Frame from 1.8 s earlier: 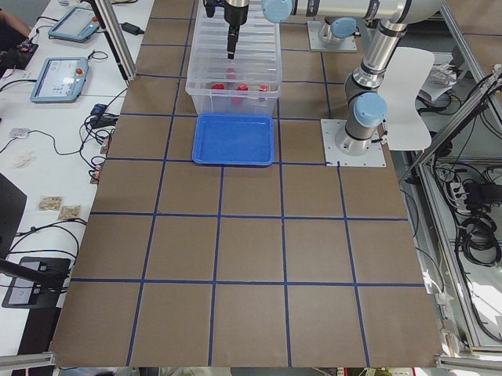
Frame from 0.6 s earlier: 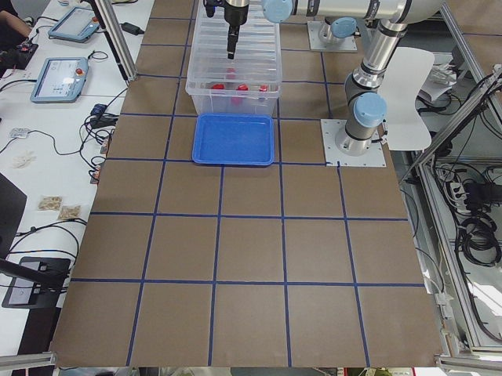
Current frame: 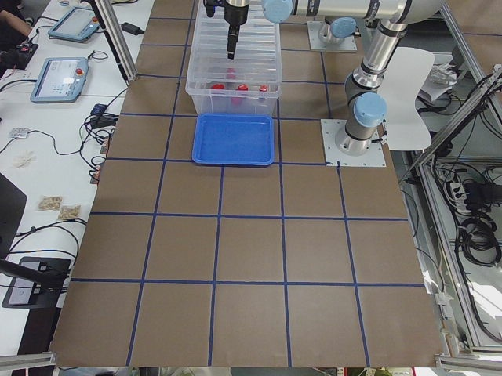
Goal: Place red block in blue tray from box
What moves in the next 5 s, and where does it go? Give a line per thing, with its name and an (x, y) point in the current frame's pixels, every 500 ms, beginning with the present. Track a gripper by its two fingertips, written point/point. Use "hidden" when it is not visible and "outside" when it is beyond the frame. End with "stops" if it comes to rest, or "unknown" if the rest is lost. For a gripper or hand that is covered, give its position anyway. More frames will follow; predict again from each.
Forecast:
clear plastic box lid: (236, 42) (236, 42) (236, 42) (236, 41) (236, 41) (236, 41) (236, 39) (236, 36) (236, 33) (236, 30) (237, 26)
robot's right gripper: outside outside outside (234, 0)/outside (236, 3)/outside (236, 4)/outside (236, 1)/outside outside outside outside outside

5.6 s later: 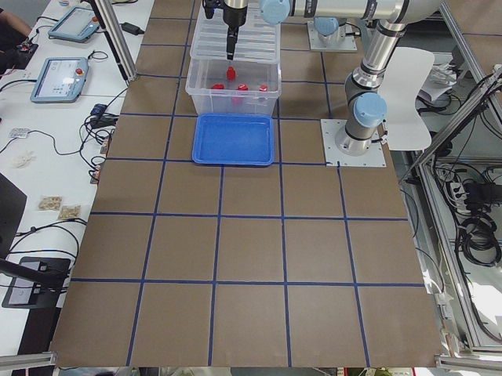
robot's left gripper: (230, 60)/(233, 45) (229, 61)/(232, 45) (228, 60)/(230, 45) (234, 67)/(236, 52) (234, 76)/(235, 61) (234, 83)/(235, 69) (237, 89)/(238, 75) (240, 94)/(240, 80) (242, 96)/(236, 83) (242, 97)/(231, 87) (244, 100)/(233, 91)

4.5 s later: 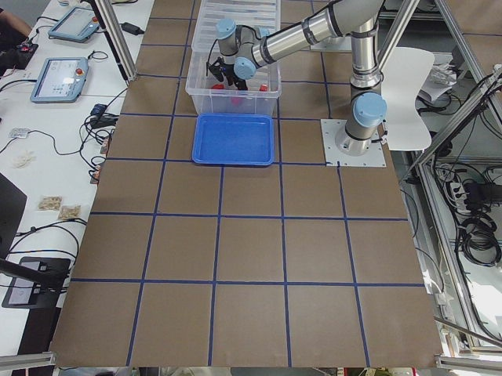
red block: (236, 100) (236, 100) (236, 100) (236, 99) (233, 91) (231, 84) (231, 85) (232, 90) (233, 95) (234, 108) (233, 125)
robot's left gripper: (242, 97)/(232, 87) (243, 99)/(232, 91) (245, 102)/(235, 95) (242, 102)/(237, 98) (240, 100)/(237, 98) (236, 89)/(233, 86) (240, 73)/(237, 70) (244, 74)/(243, 70) (238, 103)/(238, 98) (236, 138)/(236, 133) (237, 143)/(237, 138)

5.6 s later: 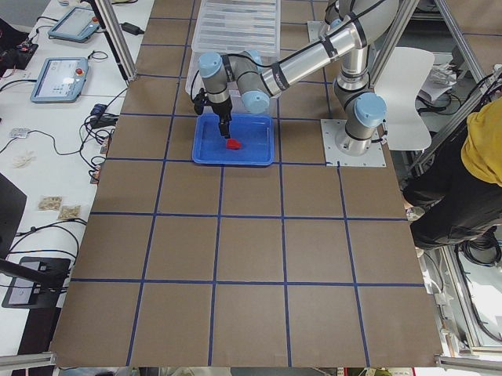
robot's left gripper: (228, 135)/(229, 119) (231, 89)/(232, 73) (238, 59)/(241, 45) stops

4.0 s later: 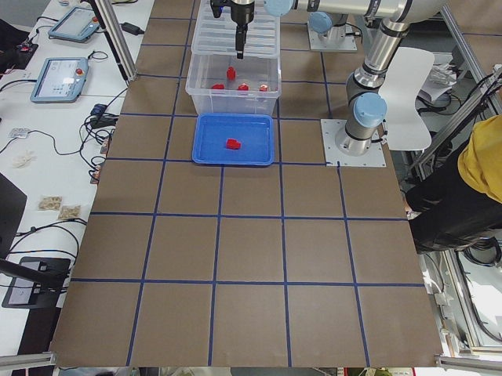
clear plastic box lid: (238, 19) (237, 22) (237, 25) (237, 28) (237, 28) (237, 29) (237, 31) (236, 34) (236, 37) (236, 39) (236, 41)

